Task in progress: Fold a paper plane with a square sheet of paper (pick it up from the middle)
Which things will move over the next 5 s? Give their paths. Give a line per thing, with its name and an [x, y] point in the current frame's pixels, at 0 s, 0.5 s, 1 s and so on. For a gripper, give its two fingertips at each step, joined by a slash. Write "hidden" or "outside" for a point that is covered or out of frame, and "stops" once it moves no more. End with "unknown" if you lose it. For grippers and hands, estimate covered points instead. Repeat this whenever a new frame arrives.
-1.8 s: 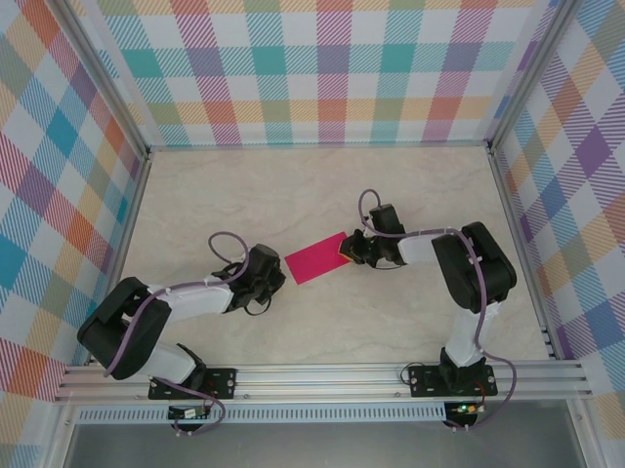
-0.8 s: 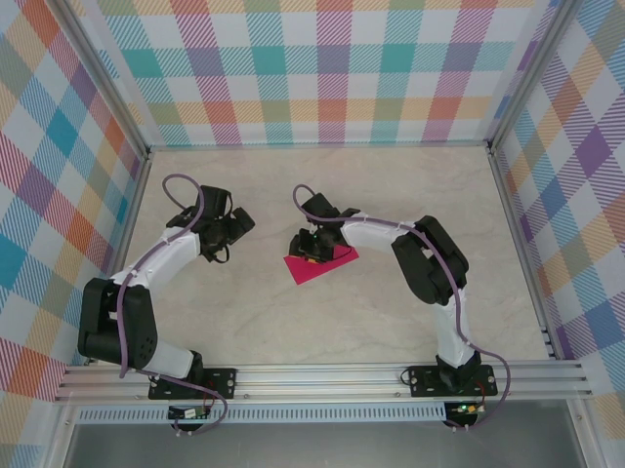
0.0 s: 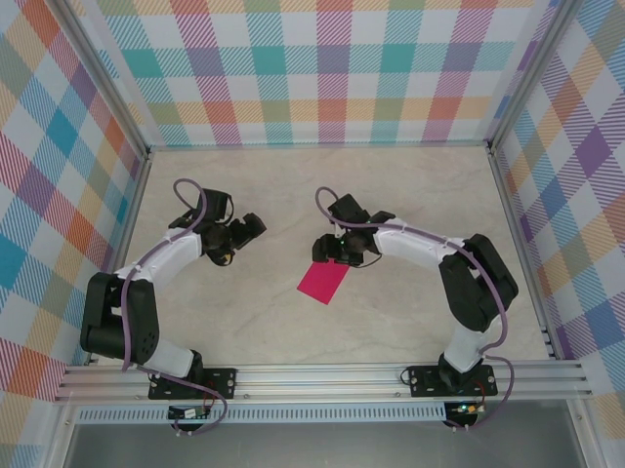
robot's left gripper: [234, 251]/[259, 231] [260, 262]/[283, 244] [285, 281]/[305, 266] [293, 287]/[308, 276] [296, 287]/[310, 277] [299, 285]/[313, 276] [293, 284]/[309, 276] [296, 284]/[310, 277] [297, 286]/[311, 280] [304, 282]/[316, 277] [315, 272]/[326, 266]
robot's right gripper: [318, 258]/[337, 261] [325, 252]/[344, 257] [328, 246]/[343, 254] [330, 244]/[343, 252] stops

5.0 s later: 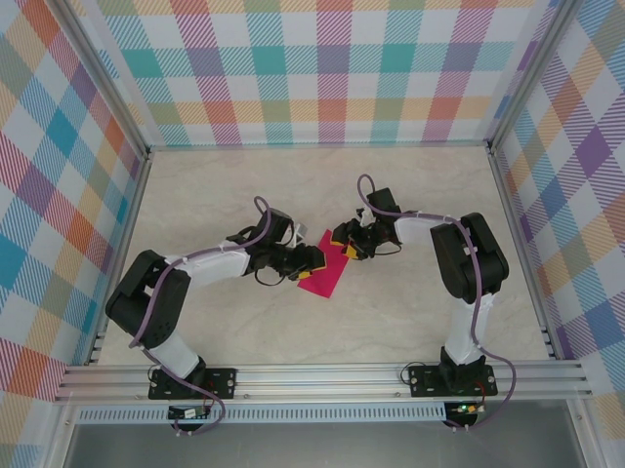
robot's right gripper: [332, 243]/[343, 252] [332, 243]/[343, 252] [332, 243]/[343, 252] [336, 245]/[347, 253] [332, 263]/[342, 269] [332, 270]/[337, 273] [334, 271]/[336, 271] stops

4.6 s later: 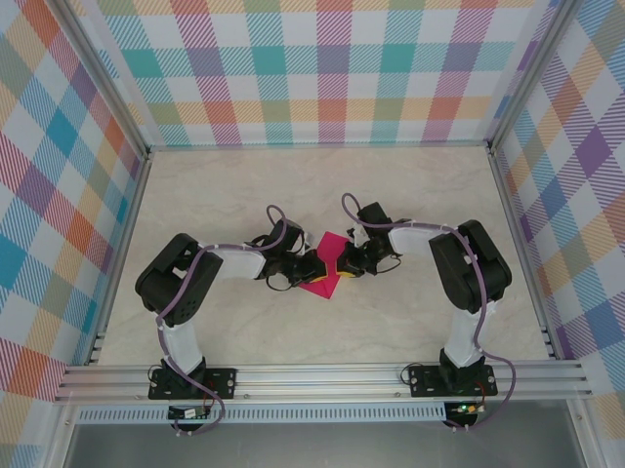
robot's left gripper: [327, 276]/[327, 275] [326, 277]/[326, 276] [325, 278]/[325, 277] [325, 278]/[325, 277] [325, 277]/[325, 277] [324, 270]/[324, 270] [314, 262]/[317, 261] [308, 246]/[309, 246] [322, 261]/[322, 261] [316, 254]/[316, 254] [311, 244]/[311, 244]

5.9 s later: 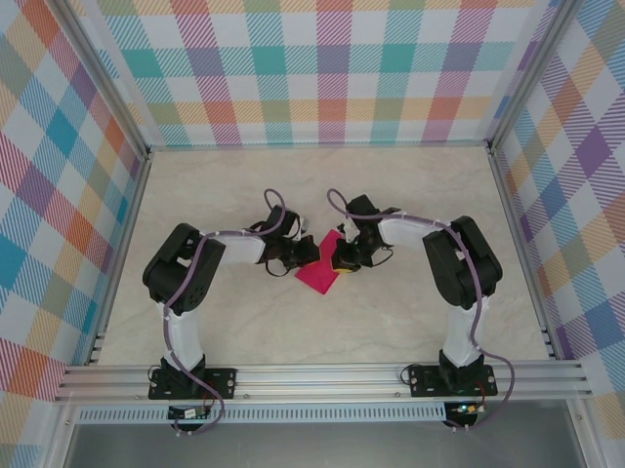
robot's right gripper: [333, 269]/[335, 270] [315, 276]/[317, 277] [317, 283]/[319, 283] [317, 284]/[319, 284] [318, 285]/[320, 285] [327, 297]/[329, 297] [319, 280]/[321, 280] [323, 290]/[324, 290] [322, 282]/[324, 282] stops

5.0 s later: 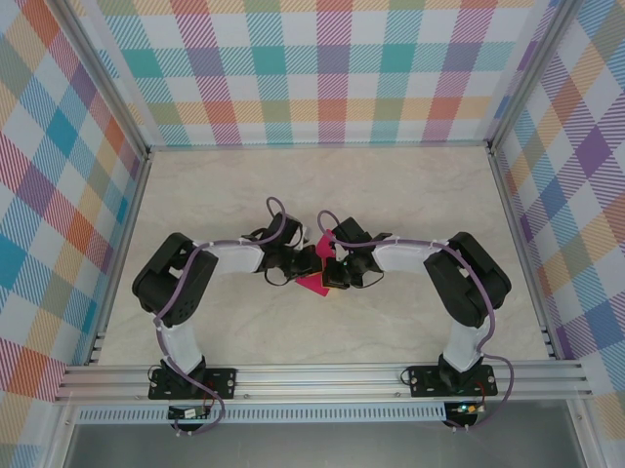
red folded paper: [325, 263] [326, 262] [326, 261] [326, 261] [326, 261] [327, 260] [327, 260] [327, 259] [327, 259] [297, 242] [268, 225]
robot's left gripper: [322, 270]/[322, 270] [321, 272]/[321, 271] [313, 252]/[313, 252] [293, 238]/[302, 234] [294, 254]/[307, 246] [304, 260]/[314, 253] [312, 267]/[320, 262] [320, 266]/[325, 263] [325, 264]/[327, 262] [314, 255]/[314, 255] [283, 218]/[283, 218]
robot's right gripper: [324, 285]/[325, 285] [325, 286]/[326, 286] [325, 285]/[326, 285] [317, 270]/[327, 271] [329, 259]/[342, 263] [332, 265]/[333, 265] [336, 266]/[338, 266] [337, 267]/[339, 268] [337, 258]/[350, 263] [353, 235]/[381, 246] [363, 226]/[395, 238]

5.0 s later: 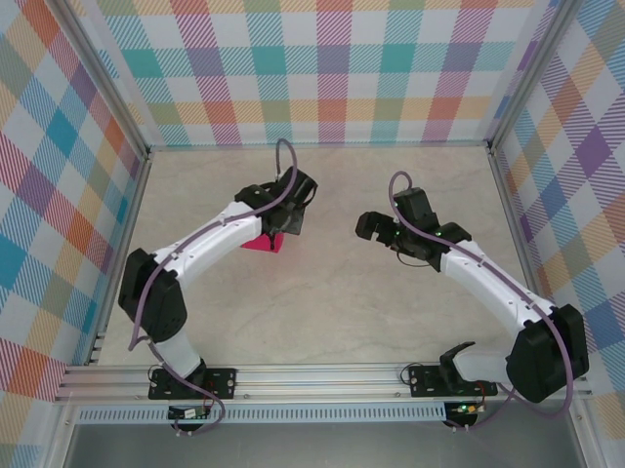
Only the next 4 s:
red folded paper: [268, 225] [278, 231] [288, 236] [293, 239] [295, 241] [294, 243] [298, 248] [304, 255] [310, 263]
robot's left gripper: [283, 218]/[284, 218] [281, 236]/[281, 236] [295, 248]/[297, 249] [310, 239]/[332, 244] [243, 231]/[273, 219] [215, 249]/[242, 229] [222, 250]/[248, 230] [269, 242]/[277, 235] [301, 258]/[303, 257]
robot's right gripper: [363, 226]/[394, 238] [386, 225]/[418, 241] [386, 225]/[417, 243] [380, 218]/[410, 236] [315, 216]/[330, 222] [270, 246]/[281, 248] [285, 270]/[296, 268] [308, 256]/[322, 258] [325, 268]/[341, 276]

